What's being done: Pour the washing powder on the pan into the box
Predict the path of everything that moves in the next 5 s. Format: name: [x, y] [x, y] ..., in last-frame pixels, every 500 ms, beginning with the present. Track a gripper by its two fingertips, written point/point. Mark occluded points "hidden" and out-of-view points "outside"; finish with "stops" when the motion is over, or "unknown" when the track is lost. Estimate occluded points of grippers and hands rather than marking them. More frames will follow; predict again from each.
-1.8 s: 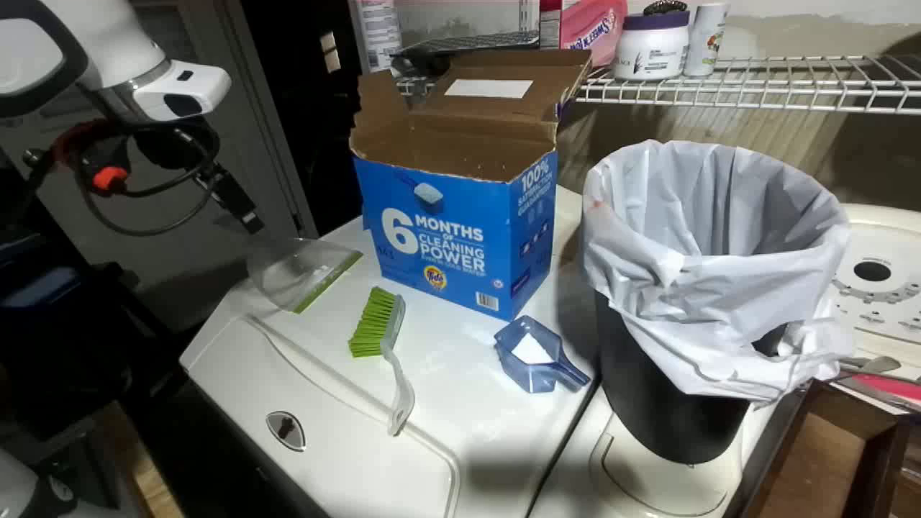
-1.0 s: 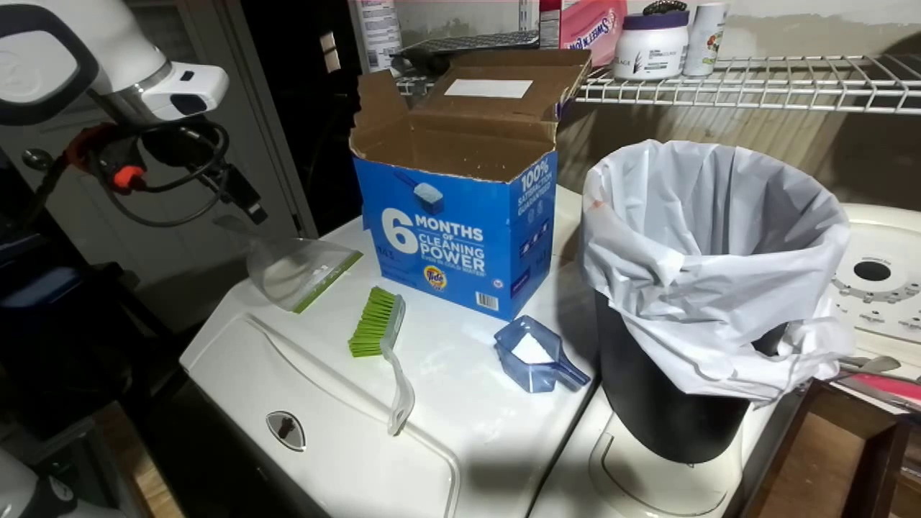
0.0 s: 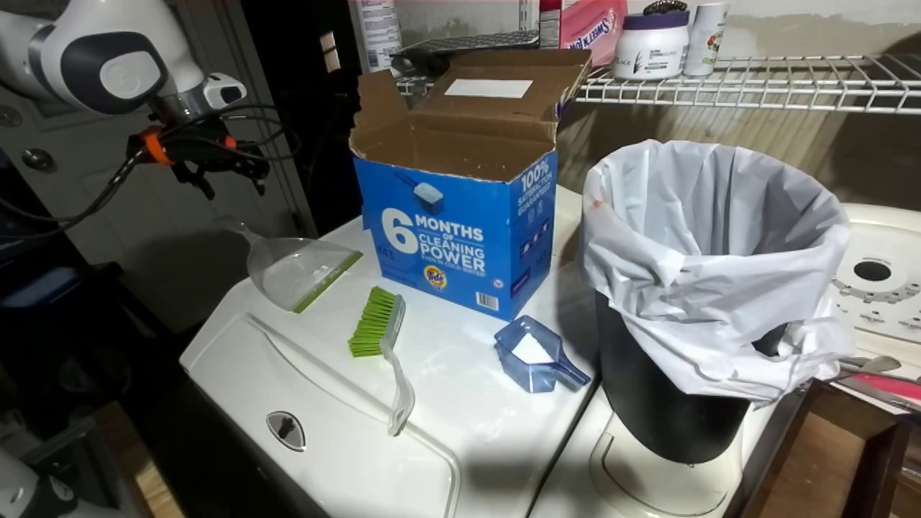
clear dustpan with green lip: [295, 268] [295, 268] [295, 268] [295, 268] [295, 268] [294, 268] [292, 269] [291, 270] [292, 269] [292, 263] [280, 251]
white washing powder: [307, 276] [307, 276] [307, 276] [307, 276] [307, 276] [306, 277] [305, 278] [304, 279] [304, 279] [305, 276] [291, 265]
gripper: [260, 193]/[214, 197] [258, 200]/[211, 205] [260, 201]/[212, 212] [255, 213]/[212, 229] [254, 223]/[212, 240] [254, 232]/[222, 246] [252, 242]/[236, 249] [255, 242]/[241, 248] [255, 242]/[244, 247] [257, 230]/[246, 235] [250, 216]/[237, 221]

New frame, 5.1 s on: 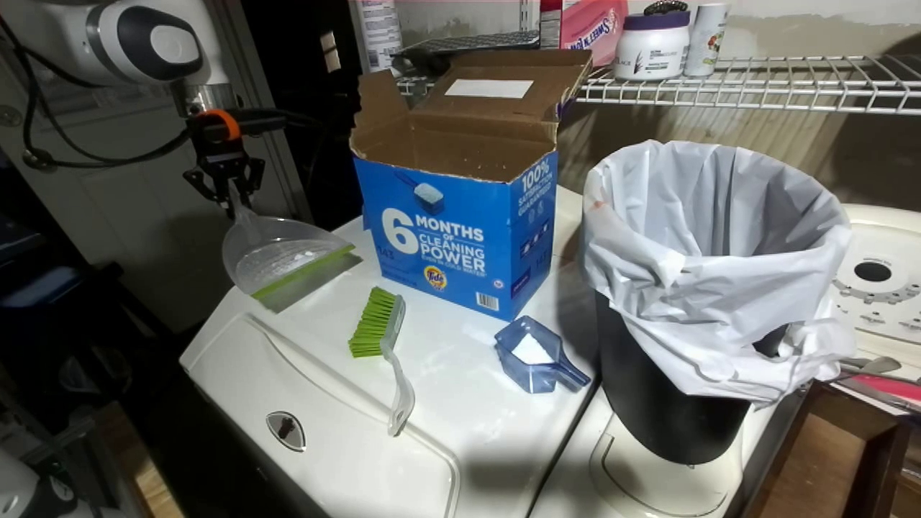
clear dustpan with green lip: [278, 249] [262, 221] [247, 192] [251, 163] [253, 161] [265, 154] [282, 138] [298, 118] [300, 114] [302, 114] [299, 124]
white washing powder: [289, 263] [272, 235] [256, 207] [259, 176] [260, 174] [273, 169] [294, 151] [315, 134] [323, 132] [328, 132] [332, 144]
gripper: [248, 214]/[234, 219] [232, 191]/[216, 194] [227, 163]/[211, 167] [227, 131]/[211, 136] [229, 129]/[212, 135] [239, 124]/[222, 129] [247, 106]/[230, 111] [253, 88]/[238, 93] [250, 78]/[235, 82] [250, 76]/[235, 79] [246, 90]/[231, 91]

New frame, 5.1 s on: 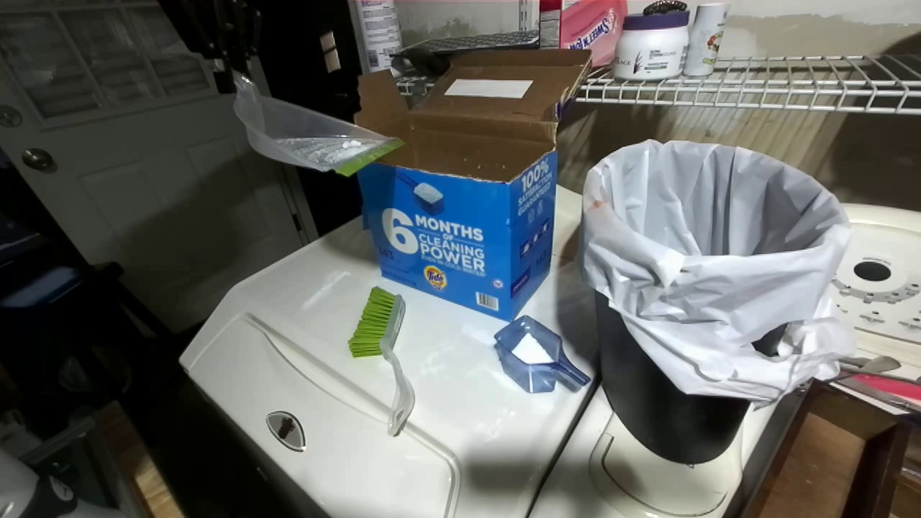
clear dustpan with green lip: [298, 128] [305, 102] [335, 92] [356, 81] [370, 69] [383, 55] [393, 43] [393, 42] [394, 38] [404, 22] [412, 8]
white washing powder: [334, 148] [350, 125] [386, 115] [407, 107] [419, 103] [427, 101] [436, 101] [444, 114] [450, 125] hidden hidden
gripper: [245, 92]/[231, 93] [255, 79]/[241, 76] [276, 73]/[266, 66] [285, 72]/[276, 65] [289, 51]/[280, 35] [298, 38]/[293, 18] [308, 39]/[306, 15] [304, 58]/[303, 35] [313, 24]/outside outside outside

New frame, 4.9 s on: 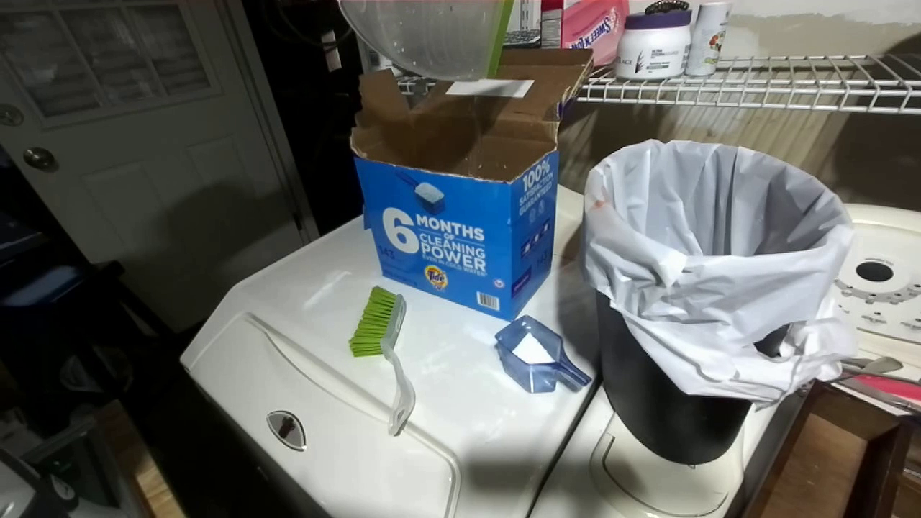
clear dustpan with green lip: [413, 7] [408, 14] [402, 20] [401, 15] [403, 3] [404, 1] [406, 0] [407, 0] [407, 0] [377, 5] [340, 18]
gripper: outside outside [309, 12]/outside outside outside outside outside outside outside outside [254, 18]/outside

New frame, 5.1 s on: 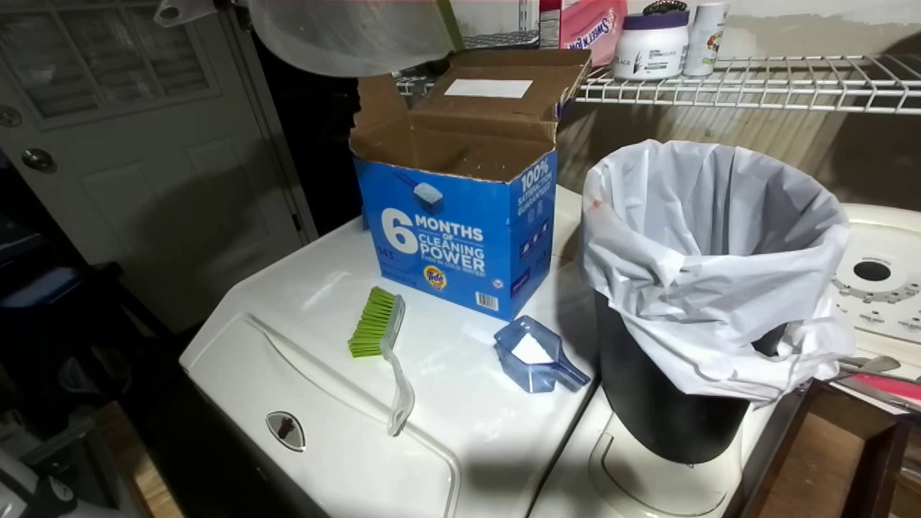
clear dustpan with green lip: [335, 20] [280, 52] [245, 71] [238, 73] [193, 88] [168, 112] [188, 146] [208, 175] [219, 196] [231, 216] [244, 235]
gripper: [252, 22]/[230, 3] [218, 48]/[192, 38] [203, 38]/[177, 34] [204, 41]/[179, 37] [161, 63]/[135, 59] [137, 84]/[111, 82] [154, 112]/[133, 115] [168, 136]/[149, 141] [179, 155]/[162, 160] [187, 173]/[171, 179] [204, 191]/[190, 197]

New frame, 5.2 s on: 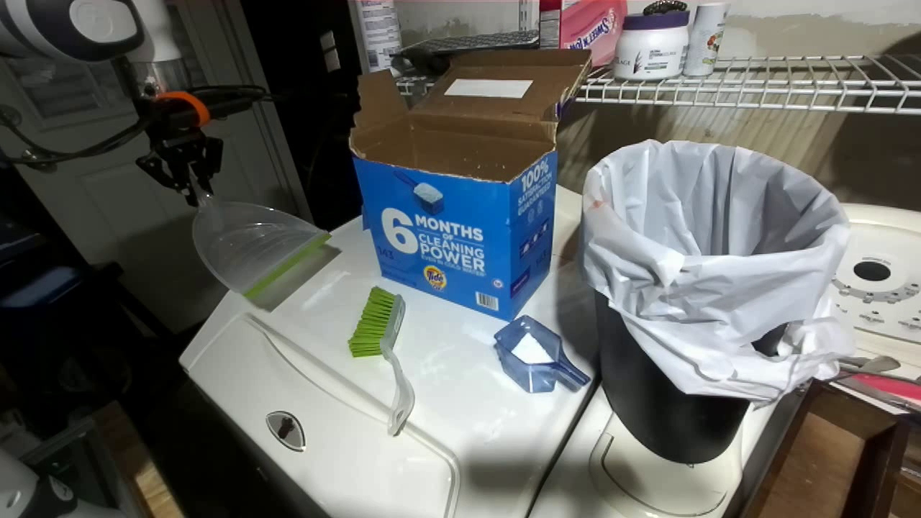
clear dustpan with green lip: [250, 242] [261, 252] [271, 259] [275, 261] [280, 264] [285, 267] stops
gripper: [209, 199]/[196, 205] [220, 213]/[208, 219] [229, 220]/[218, 225] [240, 226]/[229, 231] [246, 229]/[236, 235] [247, 231]/[237, 236] [252, 228]/[233, 237] [260, 219]/[227, 235] [262, 196]/[225, 214] [244, 164]/[203, 183] [235, 149]/[187, 168]

